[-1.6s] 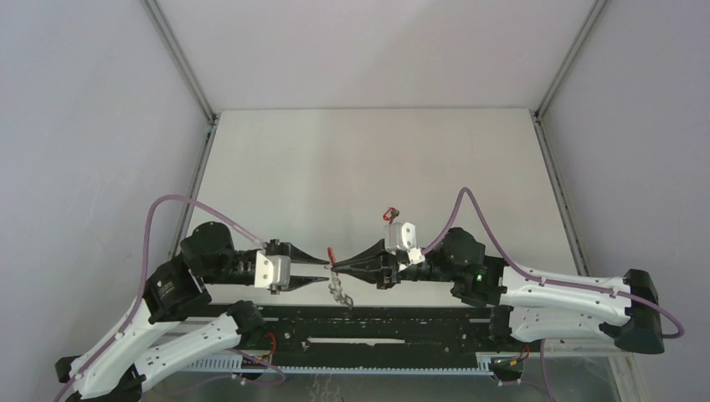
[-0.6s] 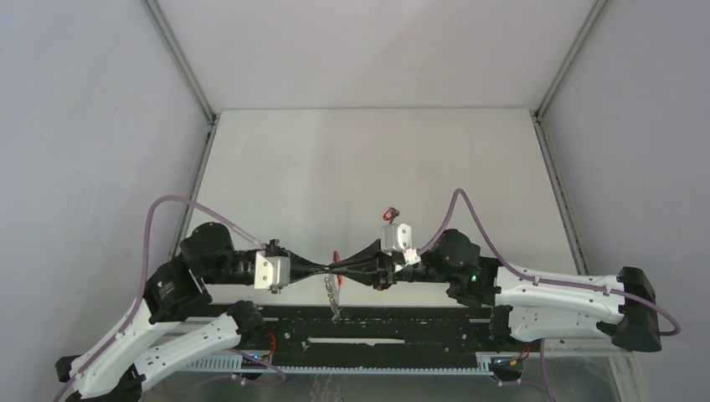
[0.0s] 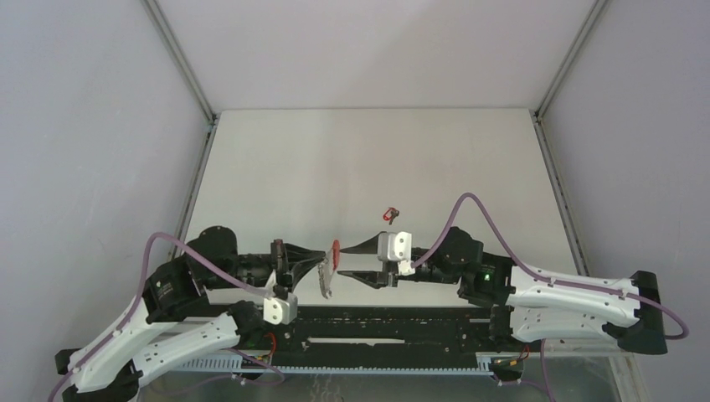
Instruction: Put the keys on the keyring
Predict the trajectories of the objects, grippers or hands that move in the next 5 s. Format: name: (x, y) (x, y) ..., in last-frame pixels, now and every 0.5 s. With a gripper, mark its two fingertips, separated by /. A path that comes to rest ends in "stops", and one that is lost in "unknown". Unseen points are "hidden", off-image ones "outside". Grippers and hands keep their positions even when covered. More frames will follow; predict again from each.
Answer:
red-handled metal keyring holder: (330, 268) (332, 271) (335, 274) (336, 275) (333, 275) (332, 276) (332, 278) stops
robot's right gripper: (338, 271)/(339, 252) (332, 274)/(332, 256) (328, 281)/(326, 268) (331, 269)/(330, 264) stops

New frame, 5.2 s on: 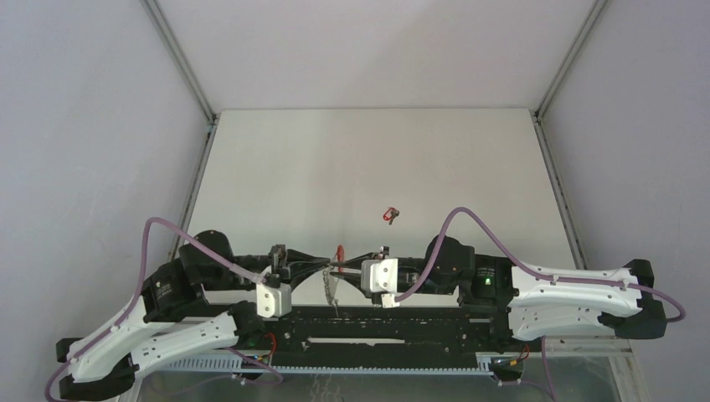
robot's right gripper: (330, 271)/(331, 265) (338, 269)/(340, 254) (346, 263)/(349, 247) (334, 276)/(335, 261) (333, 270)/(334, 256) (341, 260)/(344, 241) (360, 234)/(378, 202) (356, 255)/(365, 217) (335, 267)/(336, 241) (339, 275)/(337, 255) (332, 269)/(331, 265)

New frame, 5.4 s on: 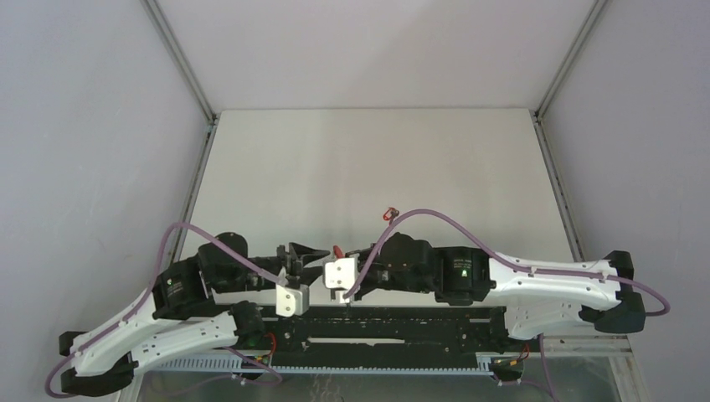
red-handled metal keyring holder: (338, 272) (336, 275) (338, 274) (337, 275) (337, 276) (338, 288) (361, 313) (379, 321) stops
robot's left gripper: (331, 254)/(331, 266) (327, 251)/(329, 261) (331, 261)/(331, 266) (330, 263)/(330, 266) (329, 265)/(329, 267) (329, 267)/(329, 267) (330, 267)/(330, 267) (347, 268)/(342, 296) (357, 257)/(354, 281) (351, 249)/(351, 272) (348, 249)/(348, 272)
robot's right gripper: (331, 263)/(331, 263) (337, 263)/(337, 263) (329, 265)/(329, 265) (328, 265)/(328, 265) (326, 268)/(326, 268) (326, 271)/(326, 267) (338, 269)/(337, 256) (380, 296)/(394, 283) (401, 325)/(423, 321) (397, 336)/(406, 332) (404, 330)/(412, 326)

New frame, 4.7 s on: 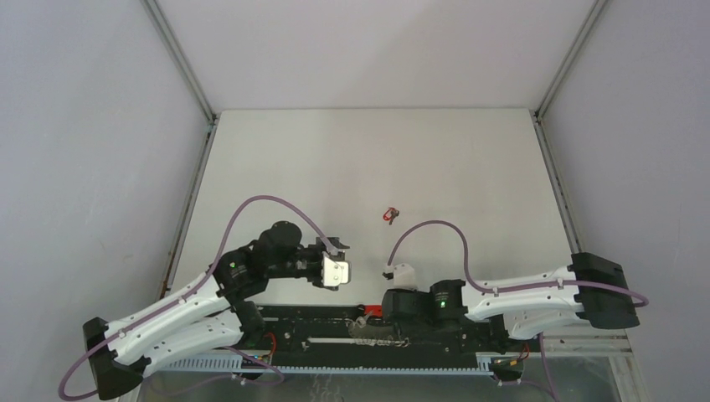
red-handled metal keyring holder: (379, 323) (379, 323) (379, 323) (379, 323) (376, 313) (369, 299) (362, 287) (357, 279) (357, 273) (347, 271) (349, 270)
robot's left gripper: (349, 249)/(349, 271) (348, 249)/(348, 272) (347, 248)/(348, 272) (347, 248)/(347, 271) (348, 249)/(349, 277) (355, 250)/(356, 278) (354, 268)/(351, 289) (350, 248)/(349, 263) (348, 256)/(345, 271) (350, 250)/(348, 260) (350, 252)/(349, 257)
robot's right gripper: (397, 331)/(405, 327) (405, 330)/(413, 326) (404, 333)/(411, 329) (407, 335)/(409, 334) (399, 314)/(399, 314) (374, 287)/(374, 287) (362, 272)/(362, 272) (356, 264)/(356, 264) (356, 257)/(356, 257) stops

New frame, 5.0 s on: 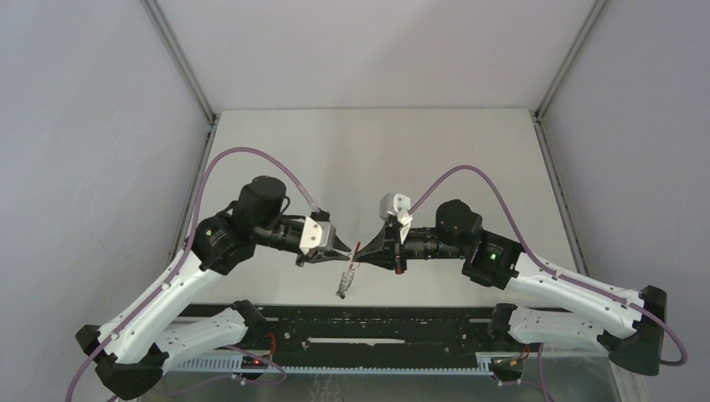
red-handled metal keyring holder: (349, 270) (352, 272) (355, 274) (352, 275) (347, 276) (350, 269) (352, 267) (348, 272) (347, 275) (349, 270) (356, 257)
robot's left gripper: (350, 252)/(349, 257) (351, 257)/(351, 257) (350, 260)/(350, 260) (342, 264)/(342, 264) (346, 257)/(346, 257) (347, 257)/(347, 257) (348, 256)/(348, 256) (348, 256)/(348, 256) (348, 257)/(348, 257) (347, 256)/(347, 256) (353, 242)/(353, 242)
robot's right gripper: (354, 255)/(354, 255) (353, 255)/(353, 255) (351, 260)/(351, 254) (367, 261)/(369, 241) (374, 259)/(375, 240) (371, 255)/(372, 238) (363, 253)/(363, 236) (357, 257)/(357, 243) (350, 254)/(350, 242) (353, 254)/(353, 241) (364, 246)/(365, 237)

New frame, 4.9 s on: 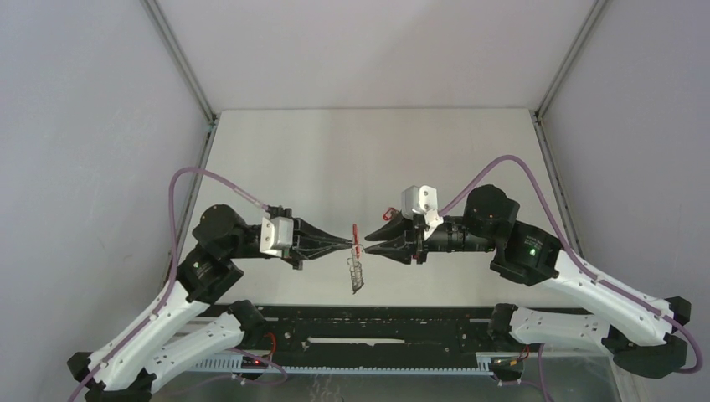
robot's left gripper: (353, 243)/(353, 243) (354, 239)/(354, 239) (354, 237)/(354, 237) (356, 235)/(356, 235) (354, 240)/(354, 250) (352, 244)/(352, 254) (353, 244)/(352, 255) (352, 254)/(351, 257) (352, 259)/(352, 259) (352, 241)/(352, 241) (349, 237)/(349, 237)
robot's right gripper: (365, 247)/(366, 237) (368, 234)/(368, 219) (361, 235)/(360, 222) (353, 232)/(353, 232) (359, 239)/(359, 239) (357, 245)/(357, 245) (355, 252)/(355, 252) (353, 255)/(353, 255) (353, 257)/(353, 257) (365, 253)/(365, 229) (366, 234)/(370, 220)

